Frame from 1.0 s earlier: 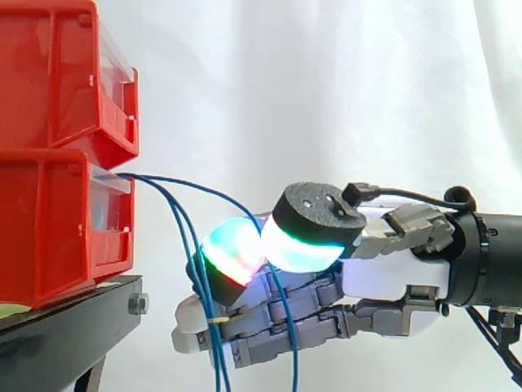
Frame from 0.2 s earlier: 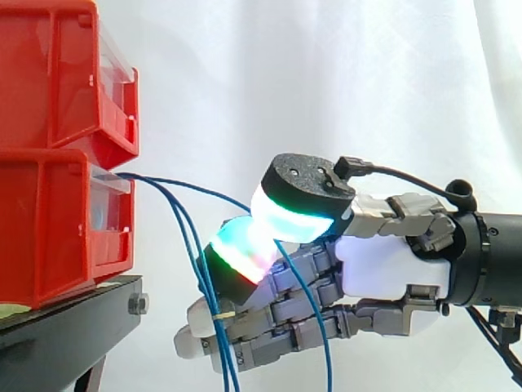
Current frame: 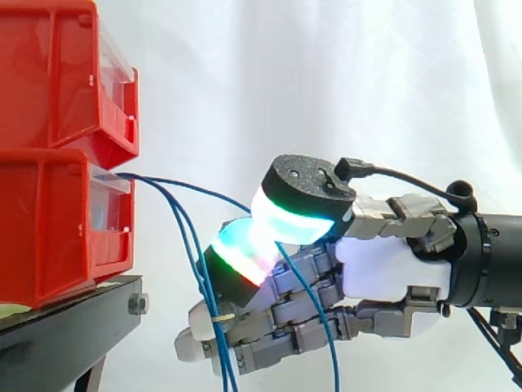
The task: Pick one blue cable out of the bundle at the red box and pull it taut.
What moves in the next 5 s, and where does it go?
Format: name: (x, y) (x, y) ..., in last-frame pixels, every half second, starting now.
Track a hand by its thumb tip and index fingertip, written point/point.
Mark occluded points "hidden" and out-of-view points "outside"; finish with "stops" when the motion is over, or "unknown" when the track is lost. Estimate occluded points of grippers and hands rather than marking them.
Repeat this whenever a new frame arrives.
blue cable: (272, 234) (266, 269) (289, 265) (288, 267) (285, 266) stops
five-fingered robot hand: (264, 217)/(253, 240) (310, 301)/(302, 322) (347, 297)/(343, 320) (365, 317)/(360, 340) (364, 318)/(357, 341) stops

